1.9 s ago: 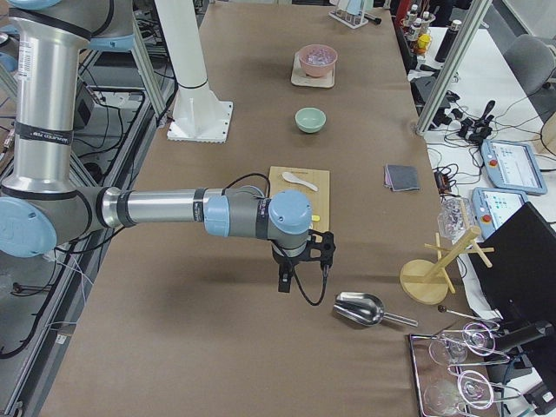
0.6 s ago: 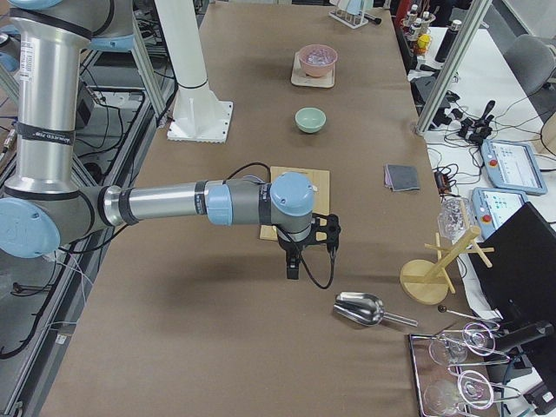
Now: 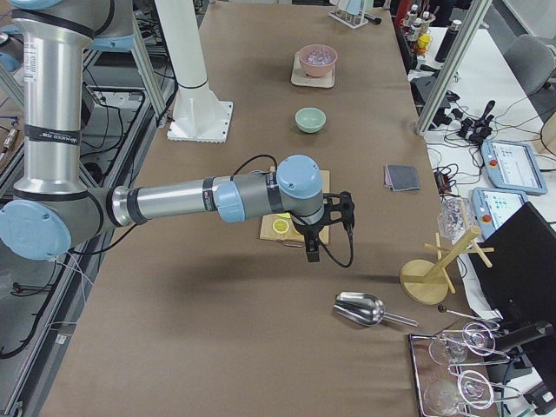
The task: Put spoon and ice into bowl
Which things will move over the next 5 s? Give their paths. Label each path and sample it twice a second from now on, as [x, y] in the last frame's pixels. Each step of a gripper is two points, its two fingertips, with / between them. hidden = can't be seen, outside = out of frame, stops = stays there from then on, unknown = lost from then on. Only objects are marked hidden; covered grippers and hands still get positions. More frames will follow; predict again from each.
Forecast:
robot's left gripper: outside outside outside outside outside/[337, 0] [340, 14]/[334, 19] [333, 30]/[327, 36] [321, 41]/[315, 47] [316, 47]/[312, 55] [313, 51]/[309, 59] [311, 54]/[306, 61]
robot's right gripper: [312, 224]/[315, 255] [331, 205]/[336, 235] [339, 209]/[348, 238] [339, 215]/[349, 245] [337, 206]/[347, 233] [333, 176]/[338, 200] [325, 158]/[326, 180] [320, 149]/[320, 169] stops

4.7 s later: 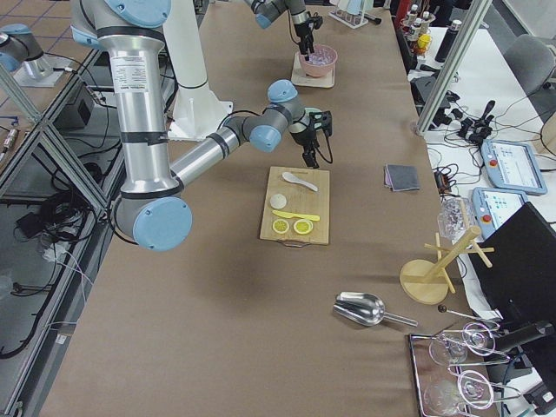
clear ice cube: [309, 60] [309, 60] [309, 60] [309, 60] [309, 60] [309, 60] [309, 58] [310, 58] [317, 66] [322, 75] [317, 87]
robot's left gripper: [312, 53]/[307, 60] [311, 54]/[306, 61] [311, 54]/[306, 61] [311, 54]/[306, 61] [311, 55]/[306, 62] [310, 58]/[308, 62] [311, 56]/[308, 60] [311, 52]/[308, 56] [322, 61]/[320, 63] [322, 78]/[321, 79] [310, 98]/[309, 101]
robot's right gripper: [317, 148]/[317, 167] [317, 148]/[317, 167] [316, 148]/[316, 167] [316, 148]/[316, 167] [316, 148]/[316, 167] [316, 149]/[315, 168] [315, 149]/[315, 168] [314, 148]/[314, 167] [313, 144]/[312, 163] [314, 155]/[313, 173] [315, 165]/[313, 183]

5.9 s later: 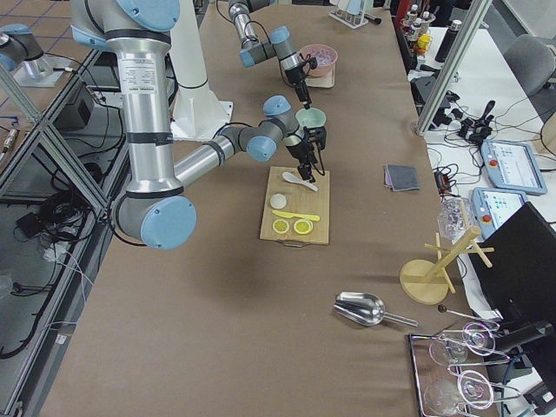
white spoon: [299, 181] [299, 181] [299, 181] [299, 181] [299, 181] [299, 180] [303, 163] [310, 145] [318, 127] [324, 111] [320, 112]
clear ice cube: [308, 108] [308, 114] [309, 121] [309, 124] [309, 124] [309, 124] hidden hidden hidden [309, 124] [309, 124]
robot's left gripper: [309, 105]/[308, 110] [315, 84]/[311, 90] [335, 52]/[329, 60] [340, 41]/[333, 49] stops
robot's right gripper: [315, 164]/[313, 181] [316, 163]/[312, 180] [316, 170]/[312, 186] [311, 178]/[308, 188] [307, 182]/[304, 191] [306, 183]/[304, 189] [308, 170]/[308, 173] [317, 139]/[316, 142] [328, 115]/[326, 117] stops

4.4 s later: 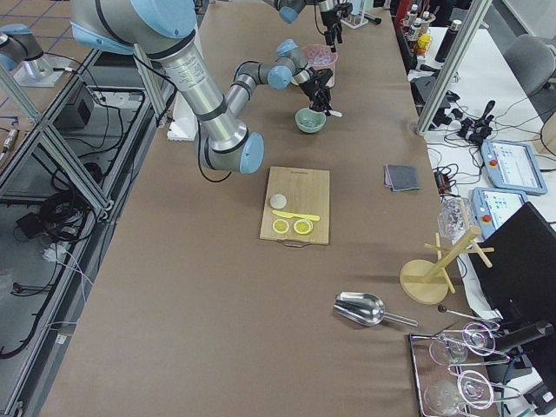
white spoon: [325, 111] [321, 112] [316, 116] stops
robot's left gripper: [339, 44]/[333, 52] [339, 44]/[333, 53] [340, 44]/[334, 53] [340, 39]/[334, 47] [347, 1]/[340, 10] outside outside outside stops
robot's right gripper: [331, 113]/[329, 116] [328, 115]/[327, 118] [323, 110]/[318, 118] [322, 104]/[317, 118] [331, 119]/[333, 133] [337, 159]/[345, 177] [326, 226]/[332, 248] [320, 249]/[327, 275] [299, 268]/[304, 297] [291, 273]/[294, 304] [292, 267]/[295, 298]

